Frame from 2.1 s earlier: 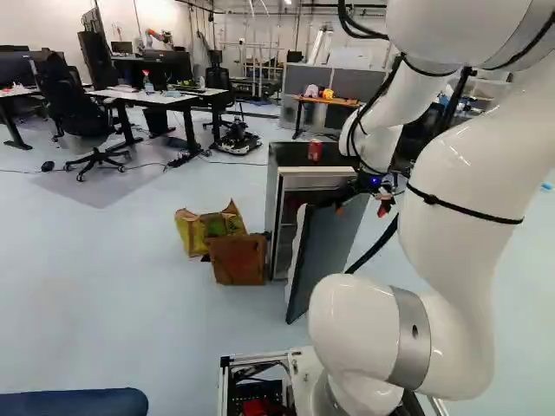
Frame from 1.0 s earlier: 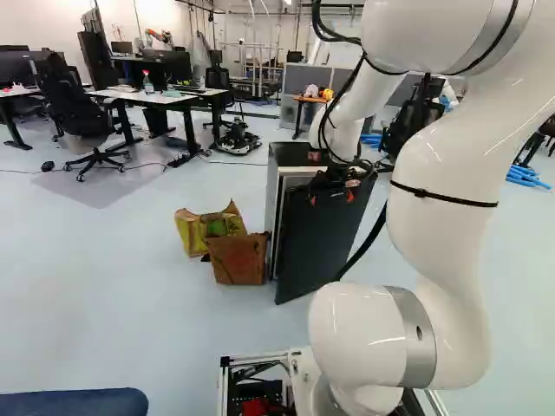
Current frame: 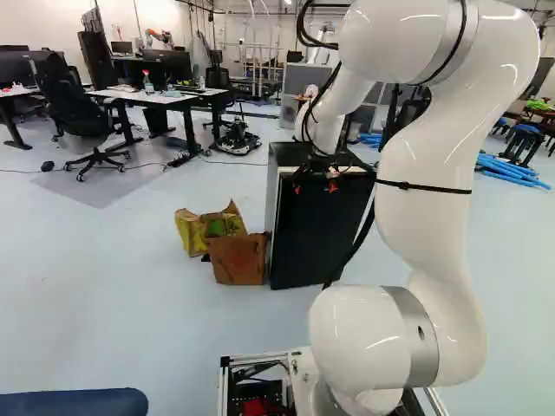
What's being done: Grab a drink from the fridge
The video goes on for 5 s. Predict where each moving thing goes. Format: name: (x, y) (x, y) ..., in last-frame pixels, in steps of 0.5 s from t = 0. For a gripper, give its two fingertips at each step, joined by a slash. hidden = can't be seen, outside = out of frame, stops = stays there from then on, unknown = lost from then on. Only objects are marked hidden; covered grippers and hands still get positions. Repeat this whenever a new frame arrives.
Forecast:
robot's right gripper: (298, 191)/(328, 190) (296, 191)/(327, 191) (296, 190)/(327, 191) (295, 188)/(326, 189) (295, 186)/(326, 187) (295, 185)/(325, 185) (297, 190)/(329, 191) (298, 192)/(331, 193) (300, 189)/(333, 190) (300, 181)/(333, 182) (300, 170)/(333, 171)

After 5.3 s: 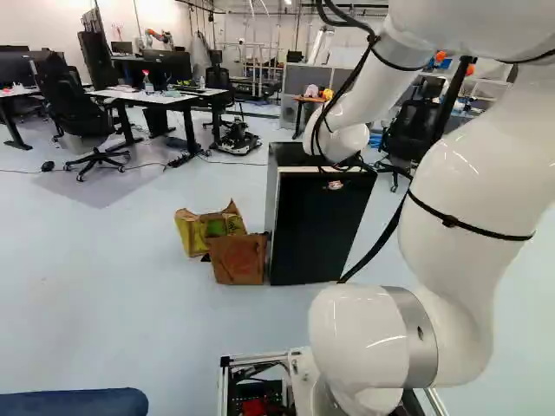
robot's right gripper: (300, 164)/(332, 165) (301, 153)/(332, 155) (301, 145)/(332, 147) (301, 146)/(331, 148) (300, 147)/(330, 148) (300, 147)/(328, 148) (300, 147)/(328, 148) (301, 143)/(328, 145) (300, 147)/(327, 149) (300, 147)/(327, 149) (308, 147)/(318, 148)

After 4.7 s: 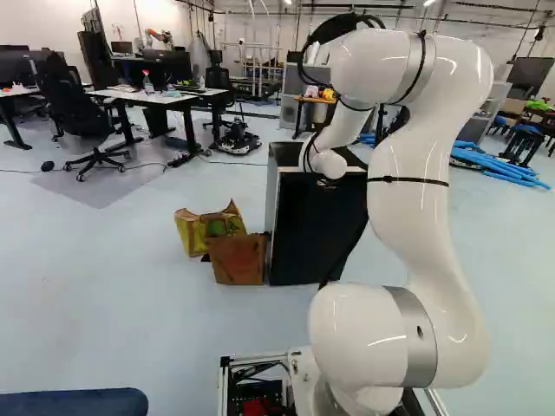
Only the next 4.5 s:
robot's right gripper: (302, 147)/(325, 148) (308, 147)/(318, 148) (308, 146)/(318, 148) (309, 140)/(320, 141) (309, 140)/(319, 141) (307, 141)/(318, 142) (304, 143)/(316, 144) (300, 150)/(313, 151) (297, 162)/(310, 163) (295, 175)/(309, 175)

